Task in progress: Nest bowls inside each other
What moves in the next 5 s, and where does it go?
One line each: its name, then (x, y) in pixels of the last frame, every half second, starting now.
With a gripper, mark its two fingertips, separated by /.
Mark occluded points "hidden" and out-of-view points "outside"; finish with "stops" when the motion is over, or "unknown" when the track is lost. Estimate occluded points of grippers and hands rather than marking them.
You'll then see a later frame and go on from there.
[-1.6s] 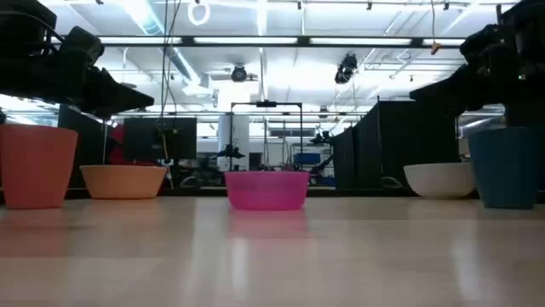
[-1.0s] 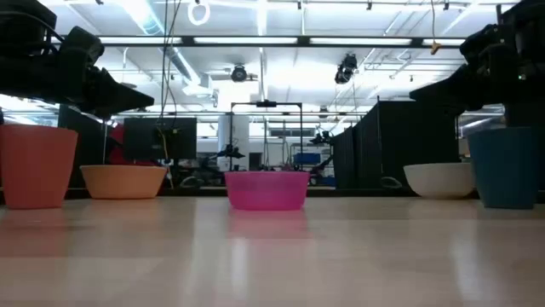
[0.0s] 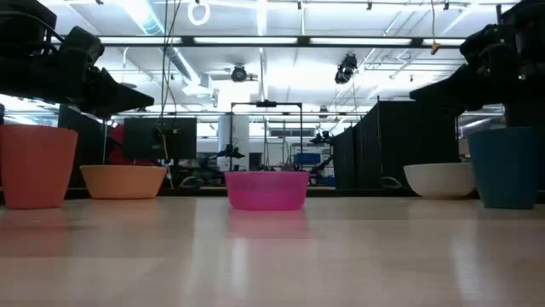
robot's left gripper: (153, 102)/(153, 102) (153, 102)/(153, 102) (153, 102)/(153, 102) (154, 88)/(154, 88) (155, 73)/(155, 73) (137, 11)/(137, 11) (158, 4)/(158, 4) (107, 41)/(107, 41) (26, 74)/(1, 48) outside outside
robot's right gripper: (410, 97)/(410, 97) (410, 97)/(410, 97) (410, 97)/(410, 97) (410, 97)/(410, 97) (409, 86)/(409, 86) (423, 19)/(423, 19) outside (368, 11)/(368, 11) stops

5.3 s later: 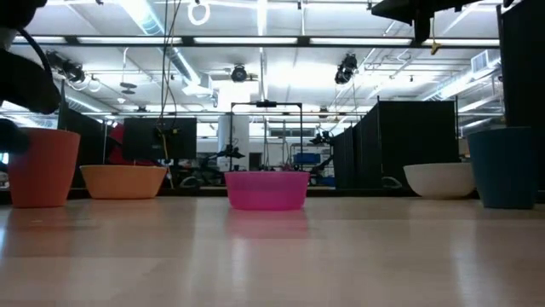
red bowl: hidden hidden (81, 37) (127, 84) (155, 113) (156, 113) (148, 131) (139, 149) (135, 164) (129, 171) (125, 176)
robot's left gripper: outside outside (89, 53)/(89, 53) (117, 86)/(117, 86) (122, 115)/(122, 115) (109, 111)/(109, 111) (90, 114)/(90, 114) (99, 140)/(99, 140) (101, 158)/(101, 158) (92, 156)/(101, 155) (107, 138)/(131, 135)
robot's right gripper: (371, 11)/(371, 11) (371, 14)/(371, 14) (370, 14)/(370, 14) (370, 11)/(370, 11) (371, 7)/(371, 7) (371, 6)/(371, 6) (371, 6)/(371, 6) (371, 1)/(371, 1) stops

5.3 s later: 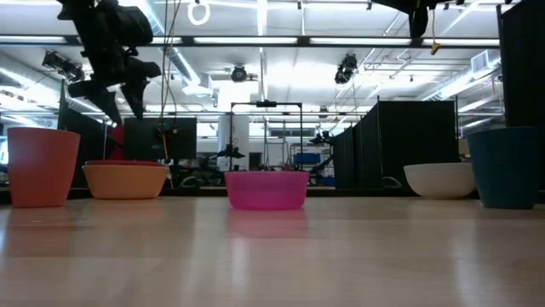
red bowl: (125, 176) (125, 176) (125, 176) (125, 176) (128, 171) (151, 155) (160, 155) (158, 168) (158, 173) stops
orange bowl: (125, 182) (125, 182) (125, 182) (125, 182) (128, 177) (152, 161) (161, 164) (158, 177) stops
robot's left gripper: (122, 125)/(140, 121) (114, 145)/(118, 145) (118, 160)/(124, 165) (118, 176)/(122, 182) (125, 187)/(126, 188) (160, 159)/(160, 159) (136, 170)/(136, 170) (150, 174)/(140, 175) (178, 135)/(159, 133) (253, 116)/(235, 114) (270, 145)/(257, 147)
robot's right gripper: outside outside outside outside outside (370, 2)/(370, 2) (367, 7)/(367, 7) (366, 8)/(366, 8) outside outside outside

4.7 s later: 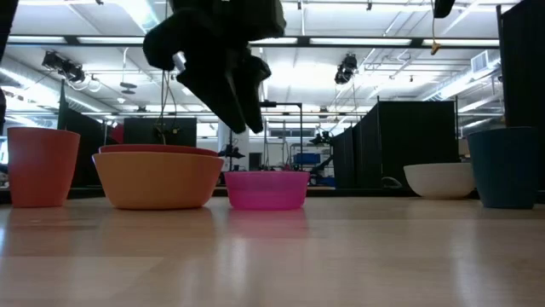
red bowl: (158, 173) (158, 173) (158, 173) (158, 173) (158, 173) (158, 173) (158, 173) (158, 173) (158, 173) (158, 173) (182, 159)
orange bowl: (158, 180) (158, 180) (158, 180) (158, 180) (158, 180) (158, 180) (158, 180) (158, 180) (158, 180) (158, 180) (183, 165)
pink translucent bowl: (267, 190) (267, 190) (270, 182) (277, 163) (268, 170) (260, 181) (262, 188) stops
robot's left gripper: (262, 131)/(246, 132) (272, 160)/(263, 164) (270, 192)/(267, 195) (276, 179)/(276, 179) (270, 169)/(270, 169) (274, 157)/(278, 155) (254, 130)/(257, 122) (205, 125)/(204, 115) (165, 138)/(162, 125) (153, 176)/(148, 169) (169, 186)/(169, 186)

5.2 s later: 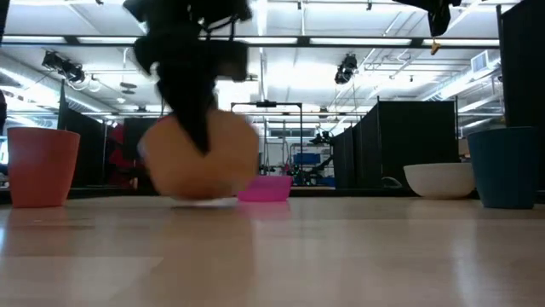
red bowl: (198, 149) (230, 158) (262, 167) (279, 172) stops
orange bowl: (199, 155) (231, 165) (262, 175) (279, 180) stops
robot's left gripper: (211, 153)/(211, 153) (264, 173)/(264, 173) (282, 170)/(278, 168) (316, 118)/(313, 110) (321, 49)/(323, 37) (321, 29)/(327, 13) (318, 29)/(324, 11) (318, 29)/(324, 12) (319, 26)/(324, 9) (320, 24)/(325, 6) (317, 29)/(322, 11)
robot's right gripper: outside (388, 2)/(388, 2) (387, 2)/(387, 2) outside (459, 5)/(459, 5) (473, 14)/(473, 15) (543, 33)/(543, 33) outside outside outside outside

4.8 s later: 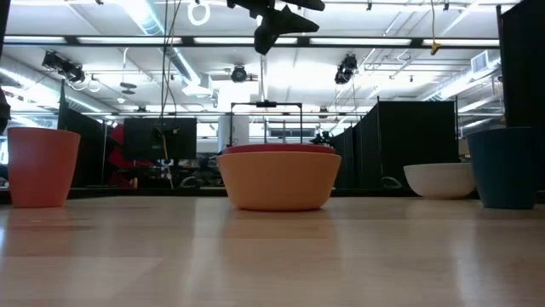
green bowl: hidden hidden hidden hidden hidden (528, 60) (426, 80) (324, 101) (284, 126) (282, 145) (281, 149)
robot's left gripper: (319, 26)/(324, 8) (317, 29)/(322, 12) (317, 30)/(322, 12) (316, 31)/(321, 13) (316, 28)/(321, 10) outside outside outside (228, 5)/outside stops
robot's right gripper: outside outside outside outside outside (465, 89)/(465, 89) (325, 64)/(325, 64) (296, 103)/(296, 103) (294, 138)/(294, 138) (292, 135)/(295, 137) (284, 115)/(290, 124)

